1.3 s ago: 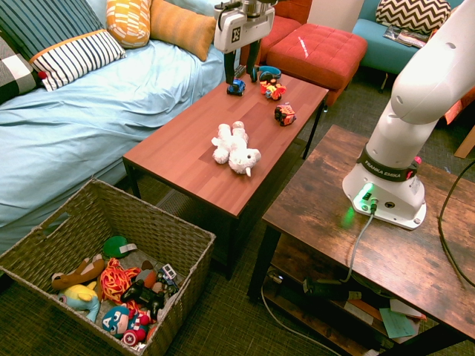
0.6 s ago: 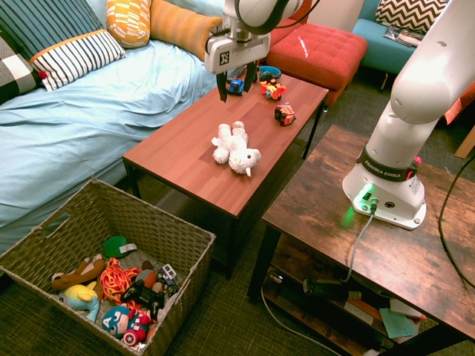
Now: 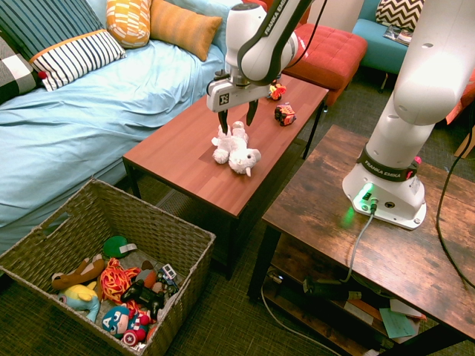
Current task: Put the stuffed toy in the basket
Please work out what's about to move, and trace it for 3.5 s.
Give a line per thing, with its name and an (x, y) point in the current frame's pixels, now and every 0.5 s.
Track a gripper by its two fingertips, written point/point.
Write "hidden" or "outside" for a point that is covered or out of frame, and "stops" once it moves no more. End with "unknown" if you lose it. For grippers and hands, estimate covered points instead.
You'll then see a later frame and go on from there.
white plush unicorn: (235, 149) (236, 149) (238, 149) (227, 149) (193, 149) (158, 150) (117, 207) (114, 232)
robot gripper: (226, 134)/(248, 125) (229, 143)/(250, 134) (232, 151)/(251, 143) (224, 156)/(241, 149) (193, 155)/(207, 148) (162, 154)/(173, 146) (123, 213)/(133, 203) (120, 238)/(129, 227)

